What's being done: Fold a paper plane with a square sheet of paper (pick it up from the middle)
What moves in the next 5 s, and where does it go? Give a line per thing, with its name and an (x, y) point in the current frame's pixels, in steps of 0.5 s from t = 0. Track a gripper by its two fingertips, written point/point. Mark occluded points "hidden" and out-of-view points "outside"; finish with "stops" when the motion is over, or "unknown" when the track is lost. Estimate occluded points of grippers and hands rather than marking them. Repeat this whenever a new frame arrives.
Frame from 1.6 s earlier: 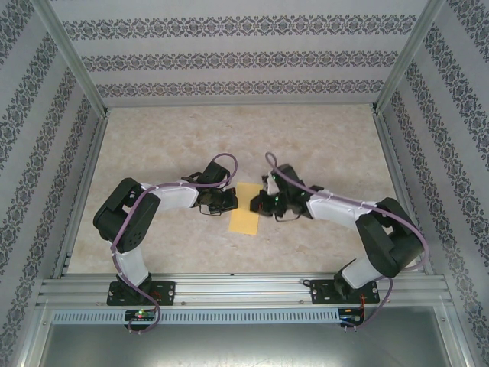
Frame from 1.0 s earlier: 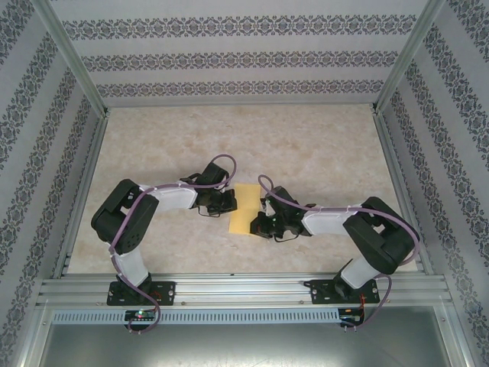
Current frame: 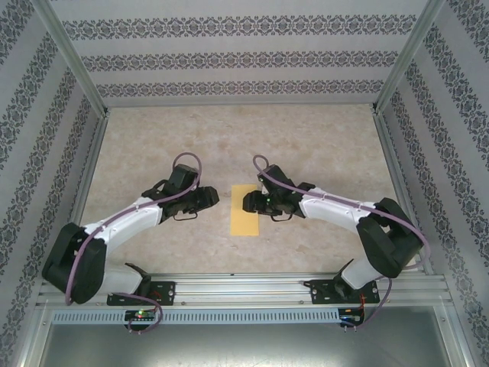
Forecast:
robot's left gripper: (205, 202)/(216, 198) (207, 204)/(222, 196) (214, 206)/(228, 199) (218, 204)/(232, 196) (220, 207)/(235, 200) (227, 208)/(239, 203) (230, 210)/(241, 204) (233, 210)/(242, 206) (234, 208)/(243, 204) (237, 207)/(242, 204) (240, 199)/(241, 199)

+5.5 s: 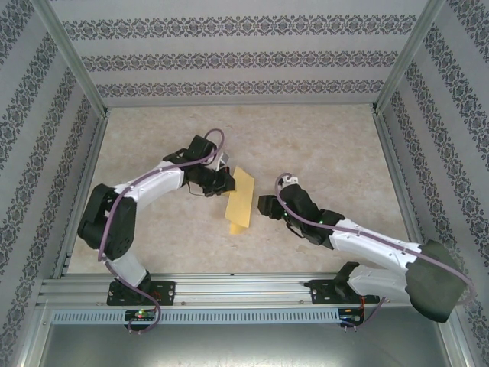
yellow folded paper: (240, 199) (237, 185) (232, 209) (234, 208) (235, 206) (236, 206) (236, 205) (237, 206) stops
robot's left gripper: (236, 191)/(236, 190) (232, 176)/(233, 176) (234, 201)/(234, 201) (234, 201)/(235, 201) (236, 201)/(241, 199) (236, 200)/(241, 198) (236, 198)/(241, 197) (223, 196)/(234, 192) (218, 214)/(221, 213) (227, 225)/(228, 224) (227, 225)/(227, 225)
robot's right gripper: (262, 199)/(276, 199) (266, 194)/(287, 195) (247, 208)/(264, 205) (214, 229)/(232, 217) (219, 231)/(237, 218) (224, 229)/(231, 224) (231, 225)/(232, 225) (233, 226)/(234, 226) (238, 225)/(238, 224) (240, 223)/(240, 223) (250, 219)/(250, 219)

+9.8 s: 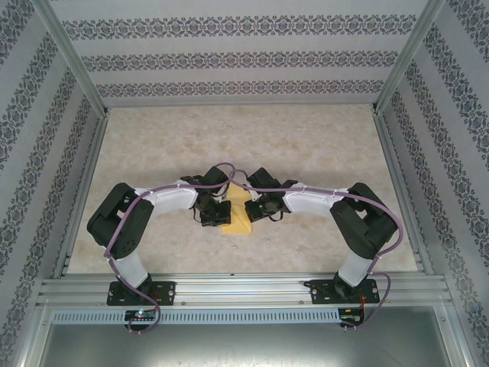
robot's left gripper: (228, 224)/(228, 224) (226, 221)/(227, 221) (237, 208)/(237, 208) (239, 212)/(239, 212) (237, 216)/(238, 216) stops
robot's right gripper: (251, 213)/(251, 213) (251, 214)/(251, 214) (251, 214)/(251, 214) (250, 214)/(251, 214) (248, 212)/(253, 211) (239, 219)/(240, 219) (239, 225)/(239, 225) (241, 226)/(241, 226) (242, 230)/(243, 231) (249, 239)/(250, 239) (241, 225)/(242, 225)

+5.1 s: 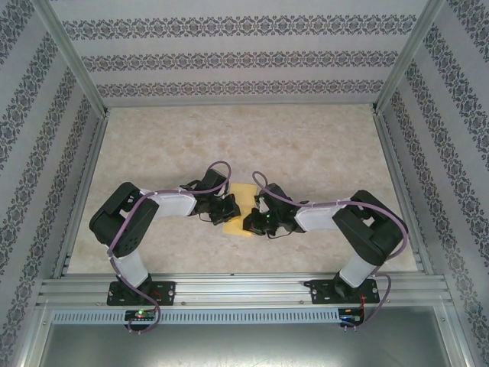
robot's left gripper: (239, 217)/(239, 216) (239, 217)/(240, 217) (239, 217)/(240, 217) (239, 217)/(240, 217) (242, 216)/(244, 215) (238, 214)/(240, 213) (232, 209)/(234, 207) (223, 198)/(225, 196) (239, 206)/(240, 206) (238, 214)/(239, 214) (238, 214)/(239, 213)
robot's right gripper: (243, 228)/(244, 229) (250, 236)/(252, 237) (244, 225)/(245, 225) (245, 230)/(246, 230) (245, 230)/(245, 230) (245, 230)/(245, 230) (245, 230)/(245, 230) (244, 230)/(245, 230) (244, 230)/(245, 230) (246, 232)/(246, 232) (238, 225)/(239, 225)

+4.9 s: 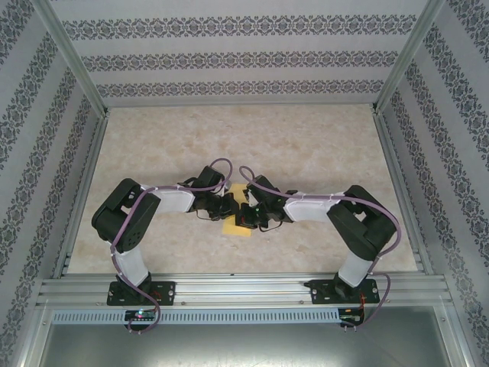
robot's left gripper: (238, 214)/(239, 213) (238, 214)/(239, 214) (239, 214)/(239, 214) (239, 214)/(240, 214) (239, 214)/(241, 213) (244, 219)/(246, 219) (240, 216)/(243, 215) (227, 205)/(230, 204) (234, 206)/(237, 205) (233, 213)/(235, 212) (234, 212)/(235, 212)
robot's right gripper: (237, 224)/(237, 224) (242, 230)/(242, 230) (249, 237)/(249, 237) (243, 230)/(244, 230) (245, 231)/(246, 231) (245, 231)/(245, 231) (245, 231)/(246, 231) (245, 231)/(245, 231) (245, 231)/(245, 231) (239, 220)/(239, 220) (239, 223)/(239, 223)

